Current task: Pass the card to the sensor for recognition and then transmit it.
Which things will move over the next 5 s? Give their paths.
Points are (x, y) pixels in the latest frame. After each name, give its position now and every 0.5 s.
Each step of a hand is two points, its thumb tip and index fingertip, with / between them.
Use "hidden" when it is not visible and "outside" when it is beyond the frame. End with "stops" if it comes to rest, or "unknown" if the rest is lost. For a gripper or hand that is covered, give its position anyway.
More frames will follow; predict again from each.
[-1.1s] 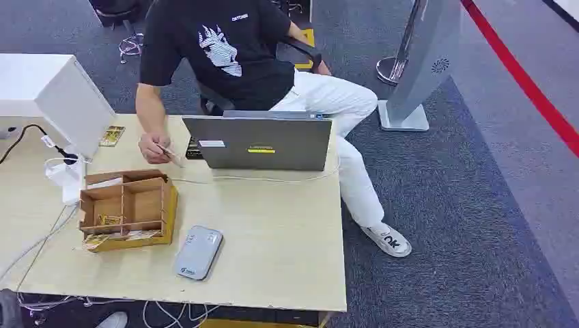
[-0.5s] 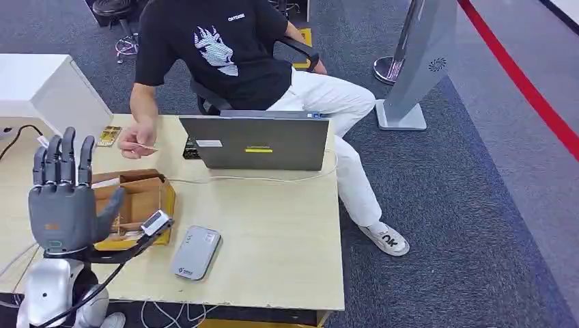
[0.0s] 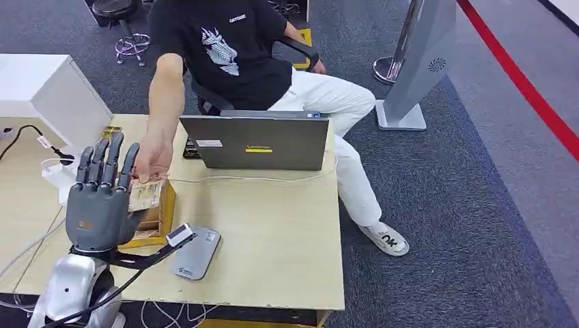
small printed card: (146, 195) (141, 206) (143, 202) (149, 197) (163, 215) (178, 234) (180, 225) (155, 188) (131, 154) (124, 135) (140, 145)
small printed card: (139, 234) (139, 234) (139, 234) (139, 233) (135, 232) (132, 231) (128, 230) hidden hidden hidden hidden
five-fingered robot hand: (146, 209)/(136, 145) (141, 215)/(140, 150) (142, 211)/(141, 157) (144, 203)/(146, 188) (161, 221)/(164, 207) (178, 239)/(181, 225) (181, 231)/(185, 217) (156, 194)/(159, 180) (142, 177)/(143, 153) (143, 185)/(144, 145) (145, 220)/(145, 174)
human hand on the left: (145, 179)/(150, 184) (143, 192)/(150, 194) (145, 189)/(148, 192) (143, 177)/(137, 183) (141, 171)/(132, 179) (139, 165)/(128, 174) (137, 163)/(121, 171) (143, 164)/(129, 170) (136, 151)/(128, 157) (127, 133)/(122, 141) (147, 141)/(143, 151)

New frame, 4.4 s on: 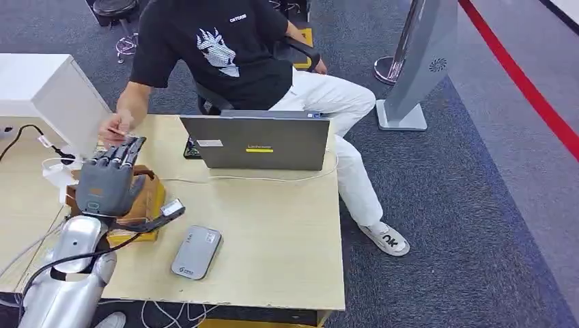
small printed card: (120, 133) (137, 143) (154, 153) (160, 157) stops
small printed card: hidden hidden (126, 230) (126, 230) (126, 230) (126, 230) (129, 222) (118, 198) (112, 162) hidden hidden
five-fingered robot hand: (142, 178)/(144, 139) (145, 213)/(145, 168) (147, 249)/(145, 198) (144, 257)/(140, 205) (134, 243)/(126, 191) (137, 234)/(127, 188) (130, 226)/(131, 216) (121, 201)/(115, 190) (111, 164)/(104, 153) (86, 162)/(64, 178) (51, 184)/(5, 243)
human hand on the left: (123, 131)/(118, 139) (143, 140)/(139, 149) (163, 148)/(160, 159) (169, 153)/(168, 164) (169, 158)/(168, 166) (135, 147)/(115, 145) (139, 161)/(114, 172) (140, 162)/(112, 171) (119, 148)/(104, 154) (132, 146)/(125, 152) (167, 151)/(166, 160)

